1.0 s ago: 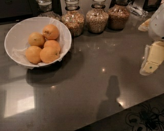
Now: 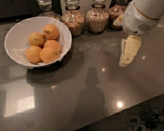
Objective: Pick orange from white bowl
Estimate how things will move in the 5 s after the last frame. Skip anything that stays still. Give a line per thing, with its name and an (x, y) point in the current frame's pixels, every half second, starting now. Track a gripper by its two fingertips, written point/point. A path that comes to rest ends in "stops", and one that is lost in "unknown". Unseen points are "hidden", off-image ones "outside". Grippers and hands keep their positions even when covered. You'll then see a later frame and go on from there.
robot gripper: (114, 24)/(122, 65) (97, 16)/(108, 56) (80, 8)/(93, 47) (75, 1)/(89, 43) (73, 1)/(87, 43) (65, 3)/(80, 42) (58, 6)/(73, 41) (51, 8)/(67, 39) (47, 9)/(64, 36) (46, 14)/(58, 35) (45, 18)/(57, 37)

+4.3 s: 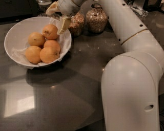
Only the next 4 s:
orange: (51, 32) (51, 32) (51, 32) (51, 32) (50, 32) (50, 32) (49, 31) (48, 29) (47, 27)
robot gripper: (47, 13)/(58, 34) (45, 17)/(57, 36) (43, 20)/(56, 39) (42, 23)/(55, 40) (43, 25)/(54, 40) (43, 26)/(53, 39) (42, 25)/(52, 38) (42, 23)/(51, 36) (41, 21)/(50, 35)

